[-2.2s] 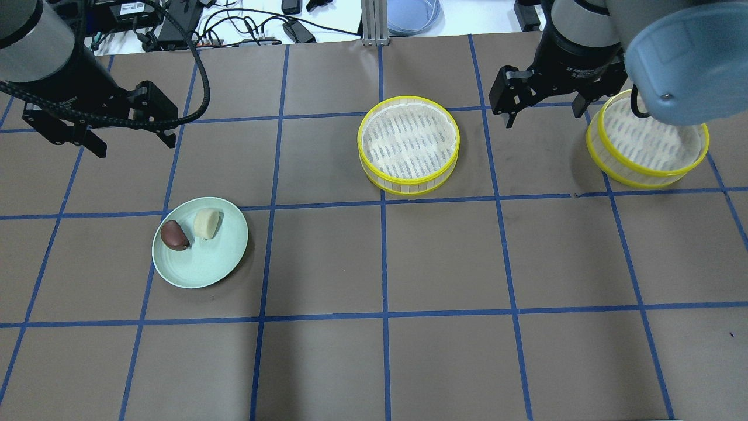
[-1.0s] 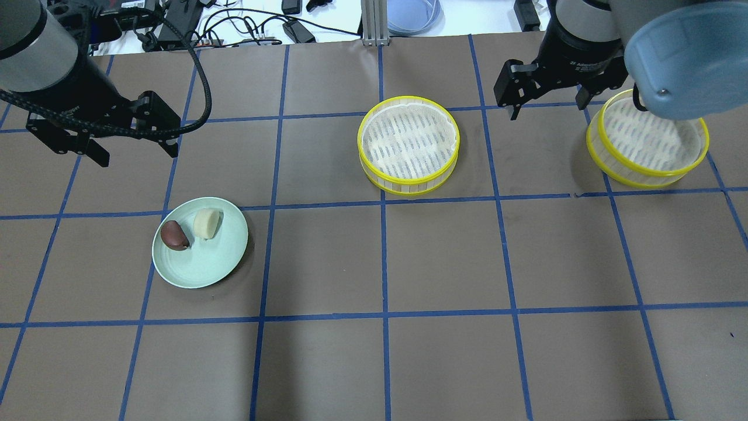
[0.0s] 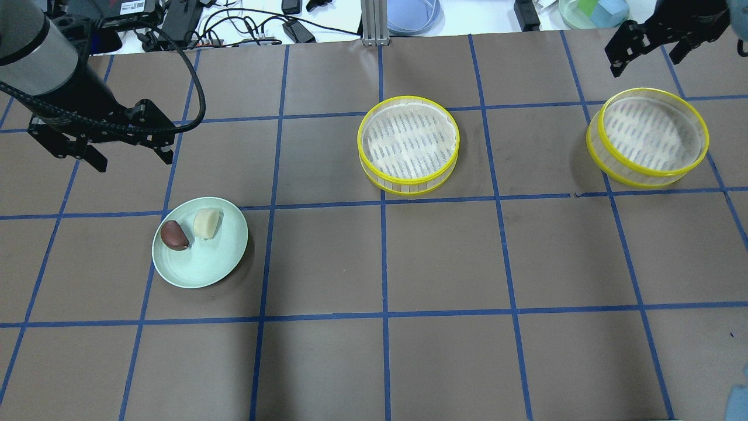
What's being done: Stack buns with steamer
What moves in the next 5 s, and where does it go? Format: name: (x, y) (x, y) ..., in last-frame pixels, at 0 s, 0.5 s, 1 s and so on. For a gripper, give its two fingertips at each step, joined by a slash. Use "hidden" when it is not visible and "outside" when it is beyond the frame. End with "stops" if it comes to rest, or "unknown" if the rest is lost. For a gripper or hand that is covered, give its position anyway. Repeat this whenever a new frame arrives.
white bun: (207, 223) (207, 223) (207, 223) (207, 223) (207, 224) (205, 216) (227, 169) (288, 118) (344, 112) (371, 125) (374, 127)
yellow-rimmed steamer basket: (647, 138) (647, 138) (647, 138) (647, 138) (647, 138) (649, 139) (656, 139) (662, 132) (654, 119) (618, 101) (574, 94)
robot's left gripper: (109, 168)/(170, 160) (127, 172)/(177, 169) (158, 181)/(197, 185) (179, 202)/(213, 206) (192, 214)/(216, 217) (204, 217)/(209, 218) (214, 165)/(217, 164) (285, 107)/(287, 106) (340, 107)/(342, 106) (364, 121)/(366, 120) (363, 132)/(372, 126)
robot's right gripper: (617, 72)/(672, 61) (675, 78)/(721, 65) (691, 110)/(731, 103) (686, 125)/(717, 120) (686, 129)/(708, 125) (694, 129)/(701, 128) (703, 127)/(707, 126) (714, 116)/(718, 115) (709, 102)/(713, 101) (673, 84)/(678, 84) (626, 80)/(631, 80)

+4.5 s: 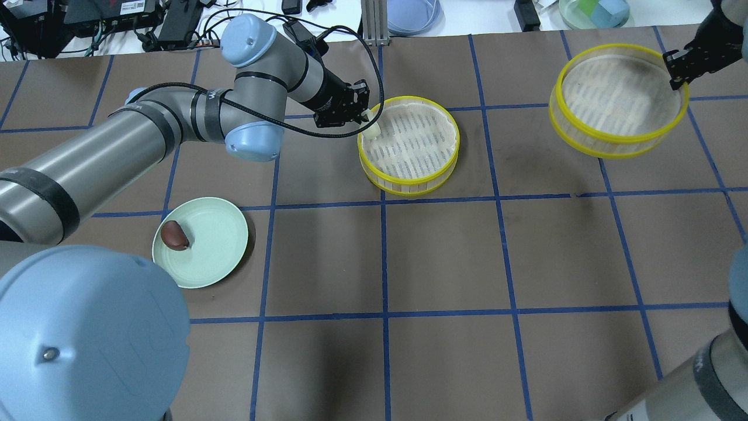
yellow-rimmed steamer basket: (618, 101) (575, 94) (531, 90) (478, 93) (430, 99) (407, 107) (406, 119) (407, 125) stops
robot's left gripper: (364, 121)/(366, 119) (363, 132)/(372, 126) (349, 136)/(380, 114) (296, 128)/(332, 112) (201, 145)/(242, 136) (162, 203)/(202, 195) (167, 229)/(206, 220) (165, 231)/(204, 222) (162, 240)/(202, 232) (174, 246)/(194, 242) (176, 232)/(185, 230)
robot's right gripper: (674, 84)/(678, 84) (627, 80)/(631, 80) (592, 80)/(597, 79) (535, 87)/(540, 87) (482, 100)/(487, 100) (460, 110)/(464, 110) (457, 121)/(461, 122) (460, 127)/(464, 128) stops

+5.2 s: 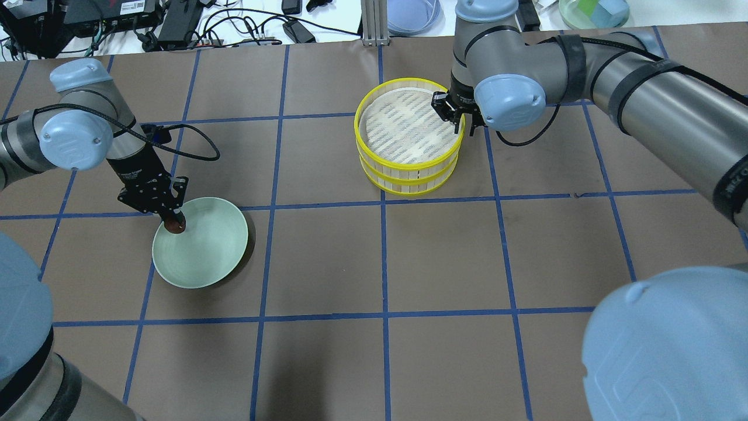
brown bun: (173, 220) (173, 186) (221, 124) (275, 121) (329, 119) (370, 118) (370, 127) (373, 135) stops
robot's left gripper: (172, 223)/(180, 222) (168, 192)/(173, 191) (223, 123)/(228, 120) (305, 93)/(310, 89) (357, 111)/(362, 108) (369, 119)/(374, 116) (362, 128)/(381, 114) (356, 131)/(390, 103) (317, 116)/(357, 98) (216, 111)/(264, 106) (137, 128)/(194, 128)
robot's right gripper: (459, 130)/(471, 132) (452, 111)/(498, 116) (473, 101)/(530, 97) (478, 109)/(539, 102) (475, 116)/(535, 109) stops

